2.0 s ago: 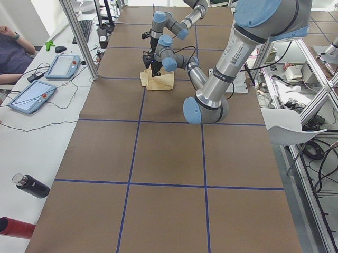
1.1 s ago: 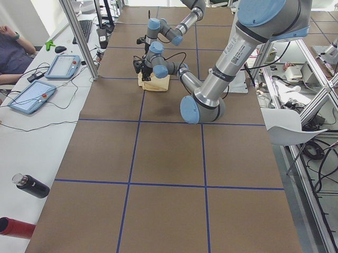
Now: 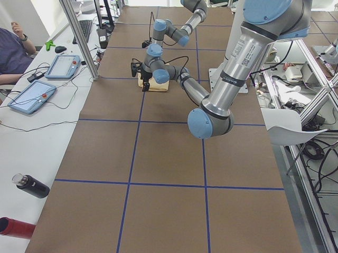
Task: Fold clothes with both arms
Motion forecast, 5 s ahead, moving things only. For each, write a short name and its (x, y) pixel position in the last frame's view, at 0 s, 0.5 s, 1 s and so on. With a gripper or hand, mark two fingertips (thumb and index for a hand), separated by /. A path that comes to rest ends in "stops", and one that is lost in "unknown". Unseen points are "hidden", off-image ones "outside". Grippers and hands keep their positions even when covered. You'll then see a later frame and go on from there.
person's hand: (13, 28)/(12, 23) (13, 28)/(11, 23) (11, 27)/(9, 22) (8, 25)/(4, 21) (6, 24)/(1, 21) (3, 26)/(1, 22) (1, 27)/(0, 23) outside outside outside (1, 29)/(0, 26)
robot's left gripper: (143, 91)/(142, 80) (144, 94)/(142, 83) (144, 96)/(142, 85) (143, 96)/(142, 85) (142, 95)/(142, 84) (133, 111)/(138, 99) (115, 147)/(126, 135) (108, 171)/(121, 158) (116, 192)/(128, 176) (127, 187)/(136, 170) (146, 181)/(151, 163)
robot's right gripper: (152, 70)/(156, 66) (154, 76)/(156, 70) (142, 78)/(143, 71) (132, 75)/(134, 68) (132, 61)/(132, 54) (139, 38)/(138, 31) (147, 18)/(145, 13) (154, 6)/(151, 1) (158, 6)/(155, 1) (159, 6)/(157, 1) (161, 6)/(159, 2)

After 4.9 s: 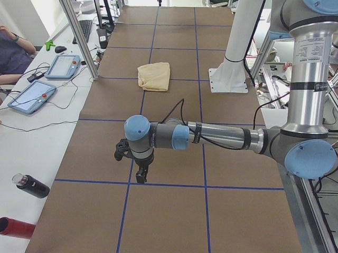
person's hand: (1, 30)/(0, 26) (1, 29)/(0, 26) (1, 29)/(0, 26) (1, 29)/(0, 25) (1, 29)/(0, 25) (1, 28)/(0, 24) (5, 28)/(4, 24) (13, 27)/(11, 23) (13, 26)/(10, 22) (12, 25)/(9, 21) (10, 24)/(7, 20)
robot's right gripper: (161, 7)/(159, 2) (162, 5)/(160, 1) (167, 2)/outside (170, 2)/outside stops

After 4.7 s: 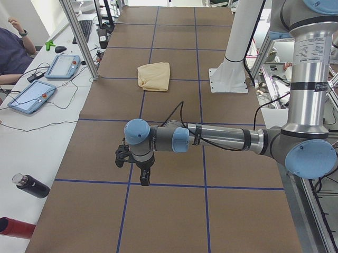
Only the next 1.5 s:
person's hand: (12, 24)/(8, 21) (9, 23)/(6, 20) (7, 23)/(3, 19) (4, 22)/(0, 18)

